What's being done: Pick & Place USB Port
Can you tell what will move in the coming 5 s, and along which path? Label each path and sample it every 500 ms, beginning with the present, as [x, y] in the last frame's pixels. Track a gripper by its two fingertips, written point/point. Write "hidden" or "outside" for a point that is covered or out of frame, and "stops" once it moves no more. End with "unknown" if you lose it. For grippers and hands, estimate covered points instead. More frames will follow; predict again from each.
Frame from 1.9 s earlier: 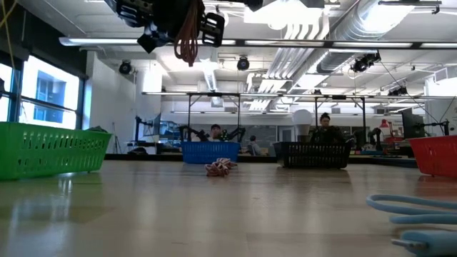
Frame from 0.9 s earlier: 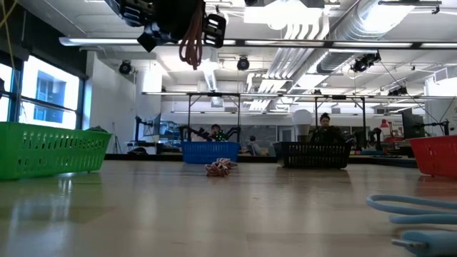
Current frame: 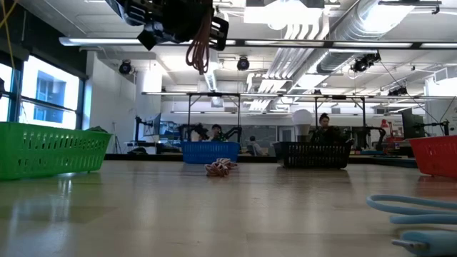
red coiled cable: [201, 34] [218, 34] [309, 19] [404, 25] [433, 23] [450, 86] [454, 114] [451, 122] [447, 130] stops
red plastic basket: [438, 156] [438, 156] [438, 156] [438, 156] [438, 156] [440, 156] [447, 156] stops
robot's left gripper: [212, 16]/[208, 15] [227, 30]/[214, 19] [234, 42]/[219, 26] [238, 55]/[229, 39] [239, 24]/[231, 5] outside outside outside outside outside outside
robot's right gripper: outside outside outside outside [437, 32]/[437, 33] outside outside [442, 103]/[452, 105] outside outside outside

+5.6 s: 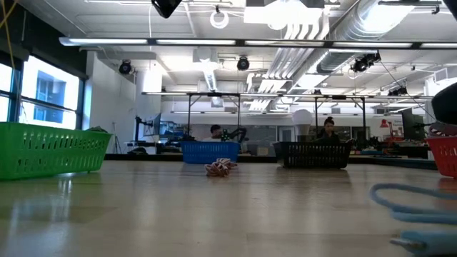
light blue USB cable: [426, 218] [430, 213] [437, 213] [396, 125] hidden hidden hidden hidden hidden hidden hidden

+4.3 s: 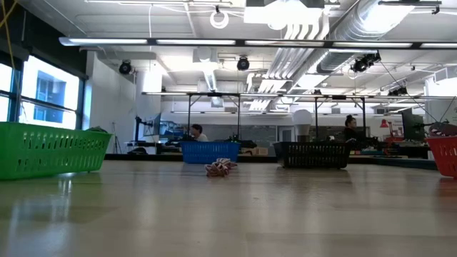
light blue USB cable: hidden hidden [236, 9] [219, 44] [206, 80] [208, 105] [209, 128] [213, 145] [218, 145] stops
robot's left gripper: outside outside outside [206, 16]/[206, 16] [211, 71]/[211, 71] [212, 105]/[212, 105] [209, 120]/[210, 120] [208, 121]/[208, 121] [202, 84]/[201, 83] [198, 54]/[196, 51] [138, 66]/[127, 41]

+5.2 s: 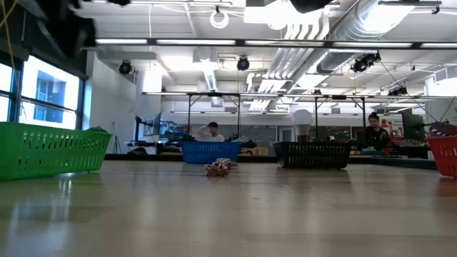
robot's left gripper: [78, 62]/[62, 29] outside outside outside outside outside outside outside outside outside outside

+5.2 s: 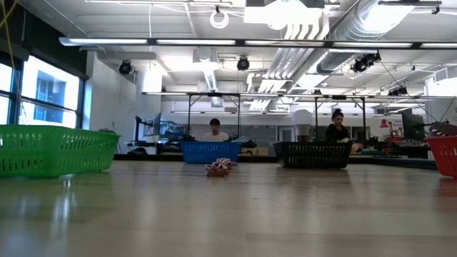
black coiled cable: hidden hidden hidden hidden [302, 55] [307, 111] [307, 131] [303, 143] stops
black plastic basket: [313, 155] [313, 155] [313, 155] [313, 155] [313, 155] [313, 155] [323, 155] stops
robot's left gripper: outside outside outside outside [200, 6]/outside [193, 26]/[181, 5] [187, 31]/[177, 10] [184, 34]/[174, 14] [182, 36]/[171, 16] [176, 41]/[162, 23] [182, 40]/[168, 28]
robot's right gripper: outside outside outside outside [291, 48]/[291, 48] [298, 110]/[298, 110] [306, 138]/[306, 138] [306, 139]/[309, 138] [330, 58]/[328, 75] outside outside

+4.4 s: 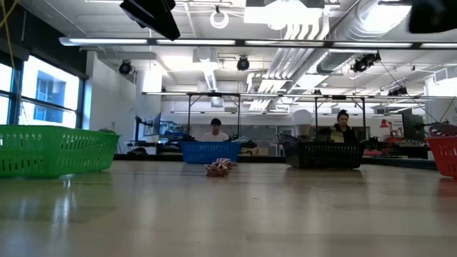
robot's left gripper: [177, 40]/[164, 22] [180, 40]/[165, 26] [191, 40]/[180, 33] [194, 39]/[185, 34] [191, 39]/[179, 31] [208, 26]/[204, 21] outside outside outside outside outside
robot's right gripper: outside/[442, 5] outside outside outside outside outside outside outside outside outside outside

